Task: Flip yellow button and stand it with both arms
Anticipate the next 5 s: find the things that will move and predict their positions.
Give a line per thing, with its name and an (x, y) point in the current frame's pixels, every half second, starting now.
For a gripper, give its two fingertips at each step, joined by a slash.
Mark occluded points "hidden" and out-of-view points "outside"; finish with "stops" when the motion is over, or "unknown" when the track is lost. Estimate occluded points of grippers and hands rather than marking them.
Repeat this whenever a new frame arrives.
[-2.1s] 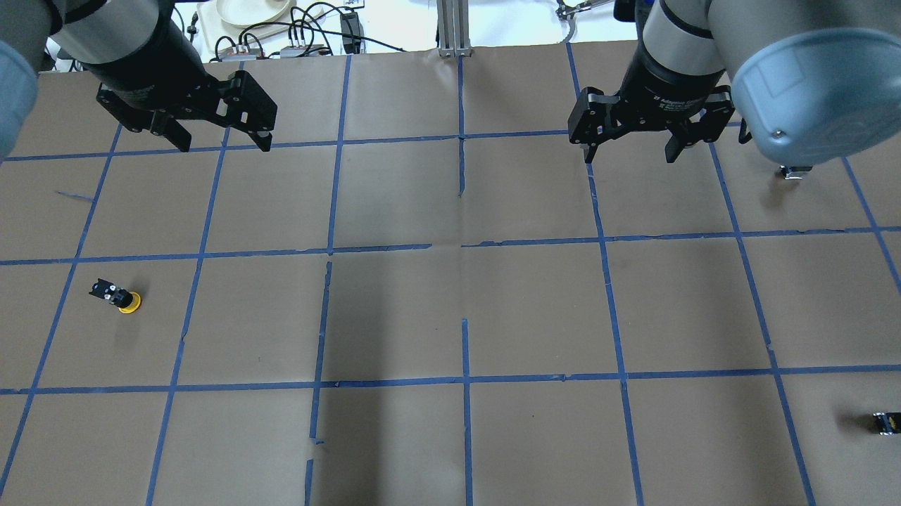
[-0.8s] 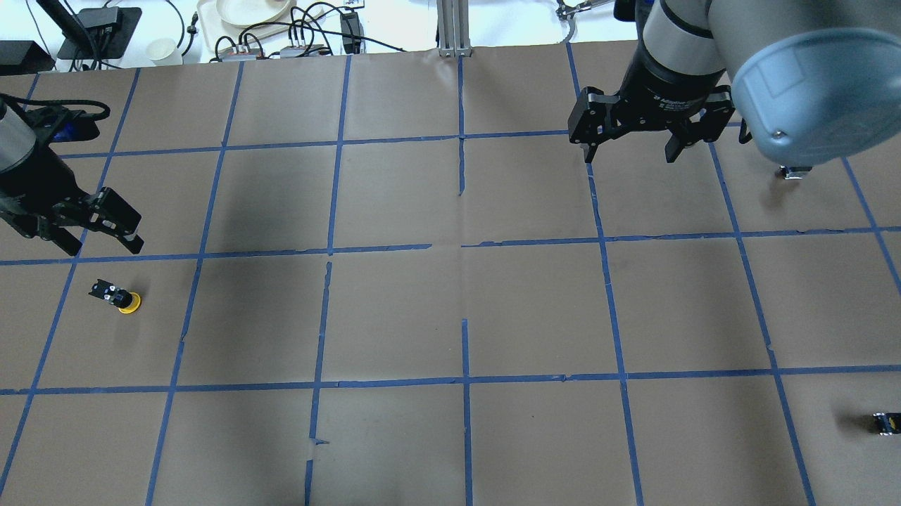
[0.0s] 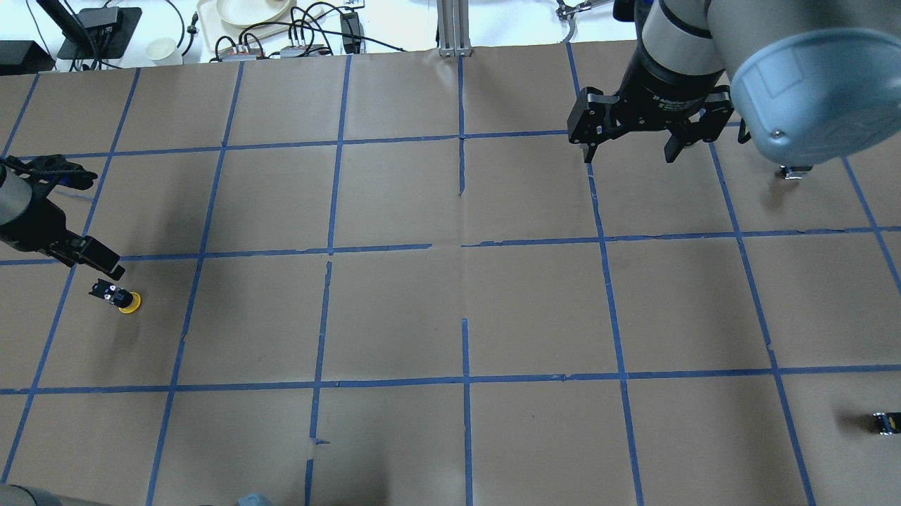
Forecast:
yellow push button: (117, 297) (117, 297) (117, 296) (118, 294) (143, 271) (212, 242) (301, 209) (423, 162) (450, 146) (478, 133) (498, 125)
robot's left gripper: (76, 261)/(119, 273) (87, 271)/(128, 287) (90, 283)/(126, 299) (100, 286)/(118, 294) (126, 260)/(141, 268) (224, 227)/(235, 226) (325, 198)/(330, 186) (412, 171)/(414, 154) (452, 155)/(452, 134) (476, 145)/(475, 122) (486, 142)/(484, 117)
robot's right gripper: (590, 158)/(665, 157) (591, 158)/(666, 157) (591, 158)/(666, 157) (590, 158)/(666, 157) (590, 158)/(666, 157) (591, 157)/(666, 156) (600, 146)/(676, 147) (624, 133)/(699, 145) (627, 120)/(684, 164) (586, 83)/(626, 155) (570, 47)/(599, 137)

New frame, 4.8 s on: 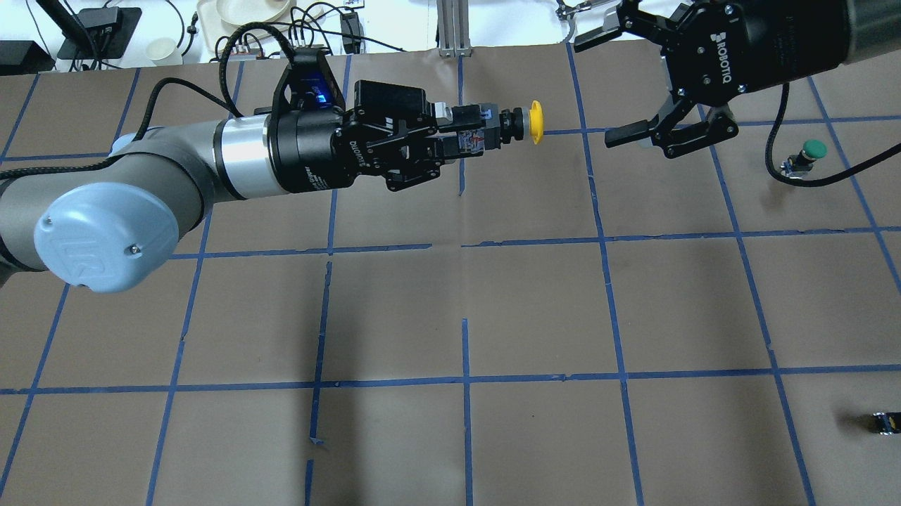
yellow push button: (497, 128) (500, 120) (503, 114) (510, 111) (517, 109) (525, 108) (551, 121) (631, 183) (688, 251) (765, 271) (839, 267)
robot's left gripper: (485, 144)/(483, 119) (487, 138)/(485, 112) (493, 132)/(490, 106) (500, 133)/(497, 106) (501, 133)/(498, 107) (492, 147)/(486, 95) (468, 163)/(466, 108) (412, 187)/(427, 148) (354, 192)/(389, 172) (315, 180)/(364, 168) (278, 168)/(341, 160)
robot's right gripper: (572, 52)/(602, 139) (565, 48)/(592, 141) (528, 49)/(553, 142) (510, 61)/(533, 140) (508, 89)/(520, 125) (509, 87)/(520, 122) (540, 99)/(555, 127) (611, 163)/(632, 169) (668, 242)/(680, 228) (741, 279)/(744, 257) (829, 278)/(824, 254)

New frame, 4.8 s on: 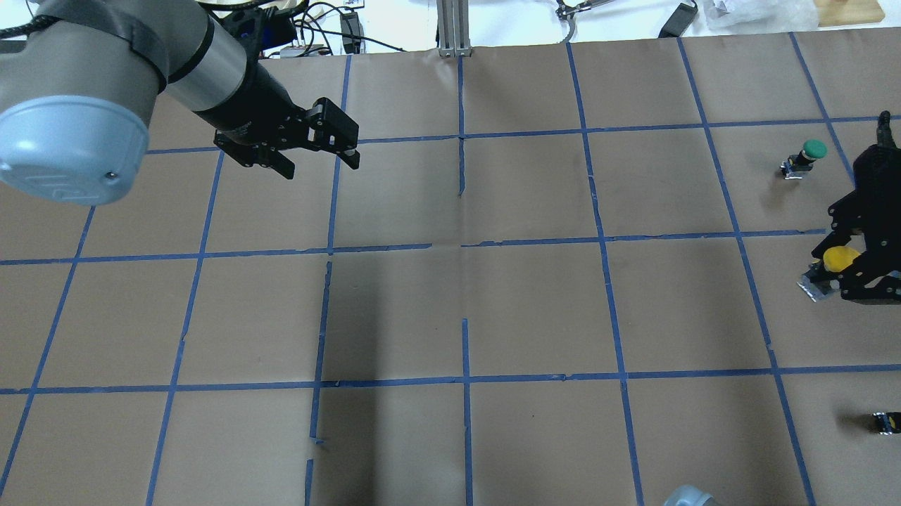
yellow push button: (829, 271) (860, 259) (881, 254) (889, 256) (893, 264) (889, 276) (876, 286) (860, 286) (850, 290) stops
robot's left gripper: (296, 173)/(355, 163) (238, 160)/(309, 155) (245, 168)/(317, 169) (204, 164)/(278, 164) (200, 164)/(274, 162) (204, 151)/(278, 148) stops
robot's right gripper: (814, 281)/(811, 257) (848, 266)/(843, 252) (875, 264)/(869, 254) (875, 269)/(868, 261) (885, 273)/(878, 266) (881, 299)/(874, 294) (861, 298)/(855, 294) (850, 297)/(842, 291) (866, 305)/(832, 277) outside/(866, 229) outside

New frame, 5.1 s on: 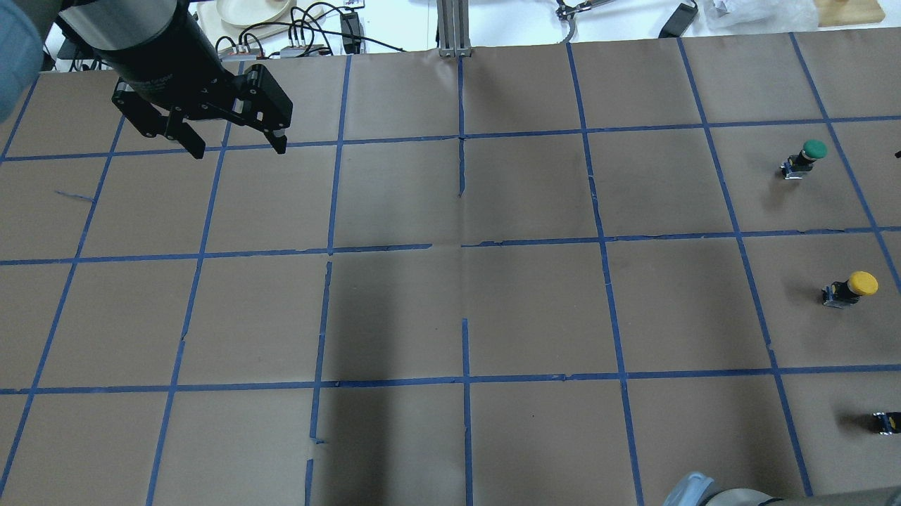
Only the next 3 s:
robot's right gripper: outside (860, 178)/(824, 118) (728, 157)/(725, 96) (610, 131)/(644, 83) (549, 121)/(615, 98) (558, 114)/(636, 107) (559, 113)/(637, 108)

